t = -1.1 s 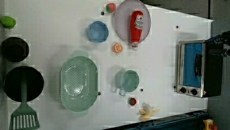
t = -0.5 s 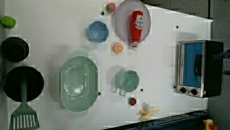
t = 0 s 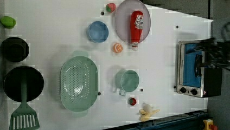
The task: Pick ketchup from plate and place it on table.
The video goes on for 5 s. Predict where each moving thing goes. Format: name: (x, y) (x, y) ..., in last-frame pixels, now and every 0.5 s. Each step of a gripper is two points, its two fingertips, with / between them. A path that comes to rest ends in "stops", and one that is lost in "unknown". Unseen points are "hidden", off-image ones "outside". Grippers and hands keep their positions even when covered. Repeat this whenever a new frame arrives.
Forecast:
red ketchup bottle: (136, 28) (136, 28) (136, 28) (136, 28) (136, 28) (138, 25) (142, 24) (160, 24) (183, 29) (179, 53) (164, 65)
black robot gripper: (187, 52)/(199, 65) (154, 49)/(167, 55) (144, 40)/(156, 44) (135, 35)/(146, 39) (129, 32)/(135, 34) (130, 28)/(136, 29) (134, 27)/(140, 28) (151, 26)/(157, 27) (173, 30)/(179, 31) (169, 54)/(175, 54) (157, 64)/(165, 66)

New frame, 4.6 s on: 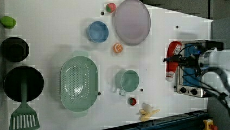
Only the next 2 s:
red ketchup bottle: (173, 60) (161, 67) (149, 73) stops
black robot gripper: (163, 60)/(170, 61) (155, 65)/(163, 68) (150, 68)/(160, 74) (177, 54)/(187, 65) (192, 46)/(201, 60)

